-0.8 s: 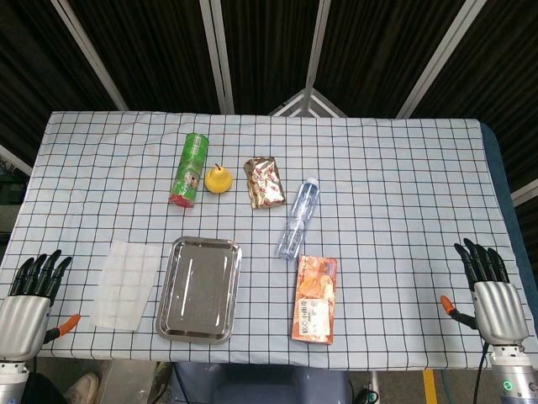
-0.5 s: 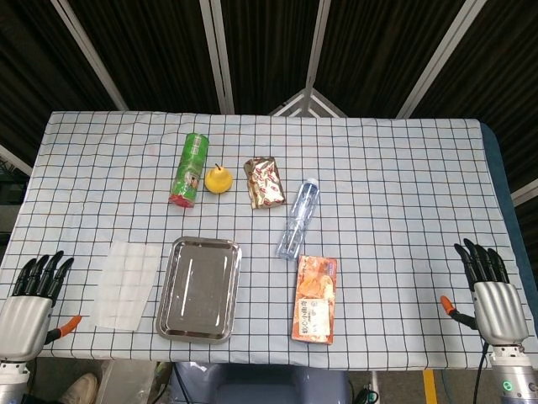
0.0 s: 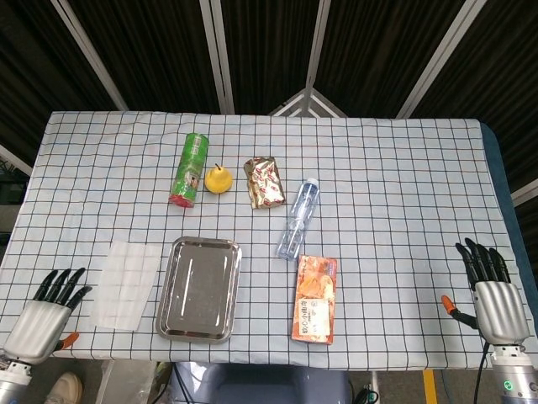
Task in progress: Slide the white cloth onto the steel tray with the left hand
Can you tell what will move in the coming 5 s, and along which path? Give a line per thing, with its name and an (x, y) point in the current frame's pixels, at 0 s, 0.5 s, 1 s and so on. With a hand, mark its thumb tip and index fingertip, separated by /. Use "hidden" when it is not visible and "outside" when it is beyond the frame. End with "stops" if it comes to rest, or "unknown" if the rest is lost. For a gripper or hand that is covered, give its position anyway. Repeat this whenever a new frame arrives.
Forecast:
white cloth: (126, 285) (126, 285) (126, 285) (131, 279) (141, 268) (161, 268) (194, 292) (193, 287) stops
left robot hand: (77, 334)/(91, 288) (86, 322)/(98, 295) (104, 310)/(113, 296) (113, 307)/(120, 298) (124, 287)/(130, 277) (148, 274)/(153, 263) (182, 302)/(190, 294) (172, 311)/(179, 304) (172, 312)/(181, 304) (159, 322)/(184, 296) (150, 327)/(181, 295)

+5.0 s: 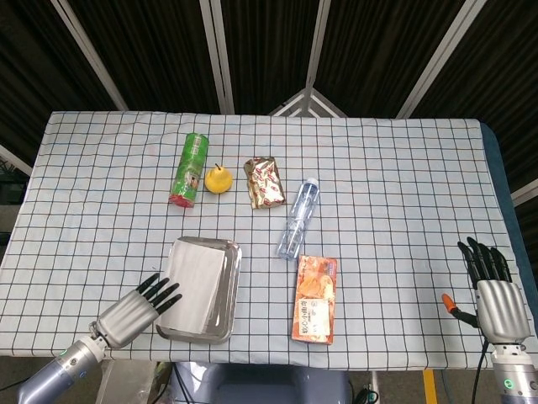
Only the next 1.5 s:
left robot hand: (150, 327)/(181, 295) (161, 329)/(188, 302) (170, 330)/(199, 305) (171, 328)/(200, 301)

